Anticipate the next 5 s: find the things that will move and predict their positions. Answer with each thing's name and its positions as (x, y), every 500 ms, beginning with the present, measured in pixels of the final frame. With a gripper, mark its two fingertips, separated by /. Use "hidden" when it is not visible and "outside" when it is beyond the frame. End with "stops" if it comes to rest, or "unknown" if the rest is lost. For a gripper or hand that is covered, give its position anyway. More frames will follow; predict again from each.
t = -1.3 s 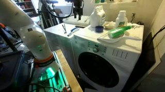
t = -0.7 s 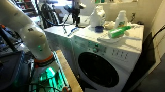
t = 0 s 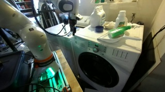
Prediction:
blue detergent cap: (99, 29) (99, 29) (99, 29) (99, 29) (99, 29) (99, 29) (99, 29) (97, 29) (95, 28) (96, 27) (96, 26)
gripper: (74, 36)/(71, 32) (81, 32)/(78, 30) (94, 27)/(89, 26) (99, 28)/(94, 27) (101, 29)/(97, 27) (102, 30)/(97, 28) (101, 31)/(98, 30) (99, 30)/(99, 30) (99, 27)/(98, 27) (99, 26)/(99, 26) (100, 21)/(99, 22)

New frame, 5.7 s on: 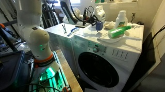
blue detergent cap: (99, 26) (99, 25) (98, 27) (97, 30) (97, 30) (97, 29) (97, 28) (97, 28) (95, 27) (94, 27) (93, 27)
gripper: (101, 21)/(101, 21) (99, 19)/(99, 20) (98, 22)/(98, 23) (97, 24)/(97, 26) (97, 25)/(96, 29) (97, 24)/(97, 25) (97, 23)/(97, 23) (97, 22)/(97, 23) (94, 22)/(94, 23) (92, 22)/(92, 22) (91, 22)/(91, 23)

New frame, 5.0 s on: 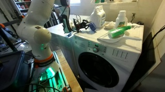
gripper: (91, 22)/(91, 23) (90, 21)/(91, 26) (89, 21)/(90, 27) (89, 20)/(90, 26) (90, 20)/(89, 27) (91, 21)/(89, 26) (91, 21)/(89, 26) (90, 21)/(88, 25) (91, 22)/(88, 24) (92, 23)/(89, 24) (93, 25)/(90, 25)

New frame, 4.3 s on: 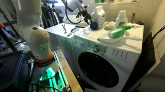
blue detergent cap: (94, 26) (94, 26) (94, 26) (95, 26) (97, 26) (98, 27) (99, 27) (103, 30) stops
gripper: (92, 22)/(89, 24) (93, 25)/(90, 25) (93, 26)/(90, 24) (94, 25)/(91, 24) (94, 26)/(93, 25) (94, 27)/(94, 27) (94, 30)/(94, 30) (94, 28)/(93, 28) (95, 25)/(94, 26) (98, 26)/(95, 26) (100, 27)/(97, 27)

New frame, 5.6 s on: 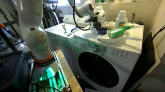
blue detergent cap: (103, 31) (98, 29) (98, 26) (93, 23) (92, 22) (91, 22) (93, 22) (95, 25) (96, 27) hidden hidden
gripper: (100, 30)/(98, 30) (97, 28)/(96, 28) (96, 25)/(96, 25) (92, 21)/(92, 21) (90, 20)/(90, 19) (90, 20)/(90, 19) (92, 17)/(92, 17) (94, 22)/(94, 21) (96, 23)/(96, 22) (98, 23)/(98, 22) (98, 26)/(98, 22)

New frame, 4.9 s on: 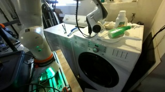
blue detergent cap: hidden (95, 27) (94, 26) (93, 26) (93, 26) (94, 25) (94, 25) (94, 26) (93, 26) (92, 23) (91, 21)
gripper: (97, 25)/(97, 22) (98, 28)/(98, 21) (97, 25)/(96, 19) (95, 25)/(94, 19) (95, 26)/(92, 20) (95, 29)/(91, 23) (96, 28)/(91, 24) (98, 28)/(92, 25) (98, 27)/(92, 25) (96, 27)/(92, 26) (94, 24)/(93, 23)

